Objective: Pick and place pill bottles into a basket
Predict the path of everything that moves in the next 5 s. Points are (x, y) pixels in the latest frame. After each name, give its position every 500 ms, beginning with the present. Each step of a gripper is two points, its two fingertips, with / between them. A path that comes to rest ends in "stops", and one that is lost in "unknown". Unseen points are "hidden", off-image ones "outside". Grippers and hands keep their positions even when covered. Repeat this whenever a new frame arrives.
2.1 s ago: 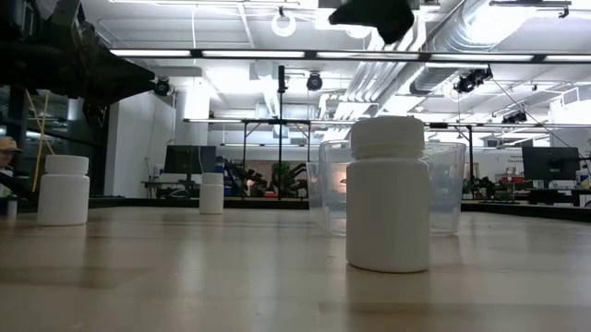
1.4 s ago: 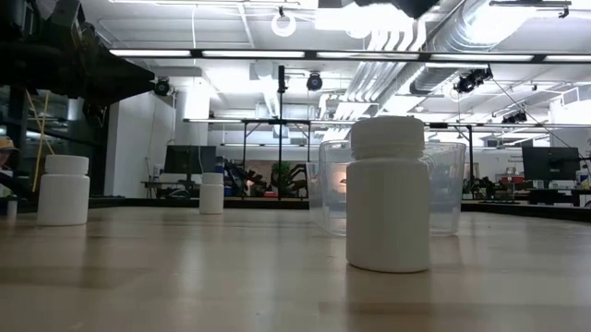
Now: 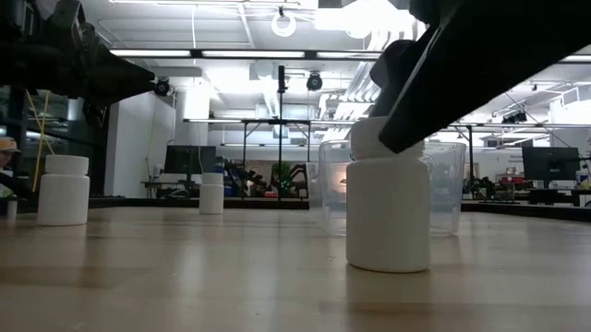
white pill bottle: (388, 196) (388, 196) (394, 195) (385, 164) (359, 111) (326, 58) (306, 41) (287, 24) (279, 16) (319, 38) (359, 60)
robot's right gripper: (384, 149)/(355, 163) (378, 165)/(354, 174) (381, 166)/(361, 176) (387, 154)/(377, 176) (320, 59)/(325, 73) (302, 63)/(310, 68) (253, 13)/(264, 23) (312, 21)/(324, 34) outside (244, 14)/(252, 37) (345, 45)/(351, 61)

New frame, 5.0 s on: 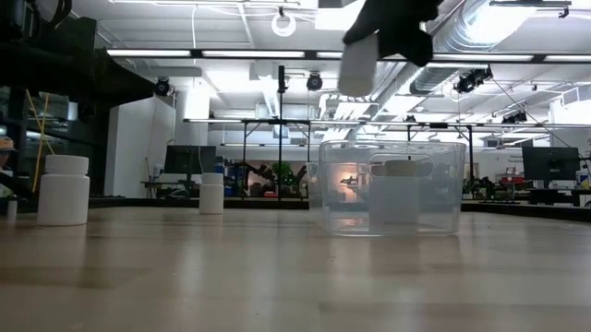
white pill bottle: (359, 60) (400, 98) (419, 135) (412, 149) (413, 171) (415, 185) (417, 189) stops
robot's right gripper: (345, 45)/(351, 61) (379, 78)/(387, 90) (397, 117)/(406, 122) (391, 137)/(404, 145) (394, 145)/(406, 150) (395, 158)/(406, 162) (398, 162)/(410, 166) (398, 162)/(412, 168) (380, 114)/(395, 129) (315, 59)/(318, 72) (364, 70)/(364, 70)

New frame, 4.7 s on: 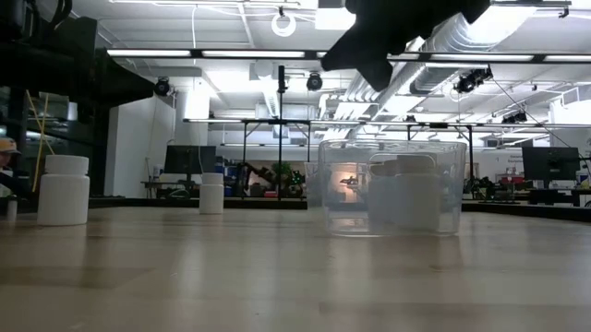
robot's left gripper: (153, 93)/(155, 85) (153, 93)/(155, 84) (153, 93)/(155, 84) (153, 93)/(155, 84) (154, 89)/(156, 80) (159, 39)/(160, 14) (204, 22)/(212, 8) (228, 82)/(237, 71) (225, 126)/(233, 117) (215, 165)/(223, 161) (213, 185)/(221, 184)
robot's right gripper: (320, 62)/(320, 63) (401, 89)/(401, 89) (455, 57)/(455, 57) (460, 61)/(460, 61) (458, 72)/(458, 72) (456, 77)/(456, 77) stops

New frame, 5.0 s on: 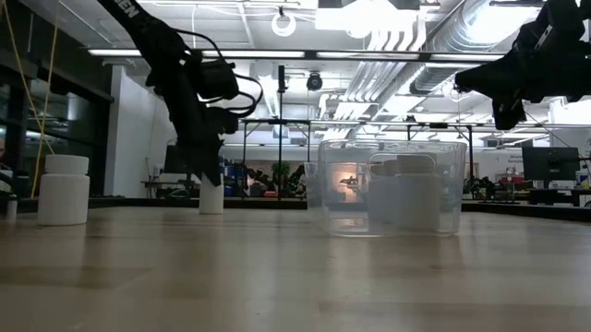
white pill bottle: (211, 194) (211, 194) (211, 193) (223, 179) (266, 127) (315, 84) (336, 106) (339, 151) (338, 172) (333, 178) (336, 185)
robot's left gripper: (213, 185)/(221, 184) (214, 185)/(222, 184) (216, 185)/(221, 184) (218, 183)/(224, 181) (274, 115)/(279, 108) (318, 70)/(324, 59) (335, 104)/(343, 95) (342, 144)/(351, 137) (339, 160)/(347, 155) (332, 167)/(341, 164) (336, 175)/(345, 171)

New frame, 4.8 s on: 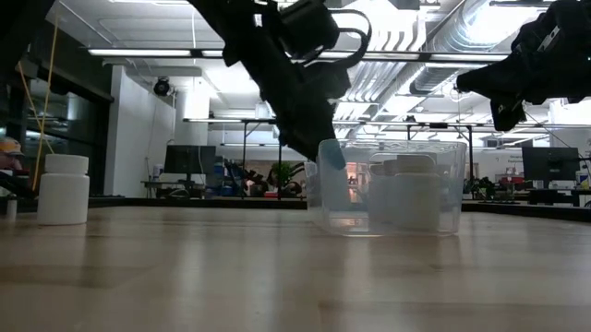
white pill bottle: (334, 183) (339, 189) (344, 195) stops
white pill bottle: (64, 191) (64, 191) (64, 191) (64, 191) (64, 191) (65, 191) (67, 191) (69, 191) (68, 191) (97, 183) (187, 144)
robot's left gripper: (335, 173)/(344, 169) (334, 177)/(344, 173) (332, 176)/(346, 170) (307, 139)/(313, 130) (181, 125)/(173, 112) (88, 144)/(57, 132) (49, 168)/(12, 168) (80, 187)/(49, 190) (82, 190)/(55, 192) (91, 191)/(64, 191) (218, 136)/(210, 129)

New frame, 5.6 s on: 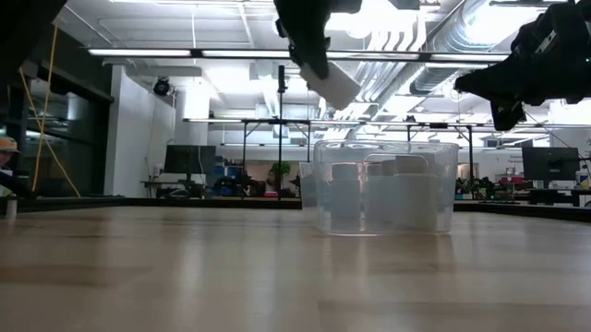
white pill bottle: (329, 79) (333, 136) (326, 164) (327, 166) (328, 166) (344, 198) (348, 206) stops
robot's left gripper: (325, 90)/(325, 80) (327, 138)/(324, 132) (318, 164)/(314, 162) (320, 167)/(314, 166) (322, 167)/(316, 166) (323, 167)/(315, 166) (311, 168)/(301, 167) (268, 113)/(264, 103) outside outside outside

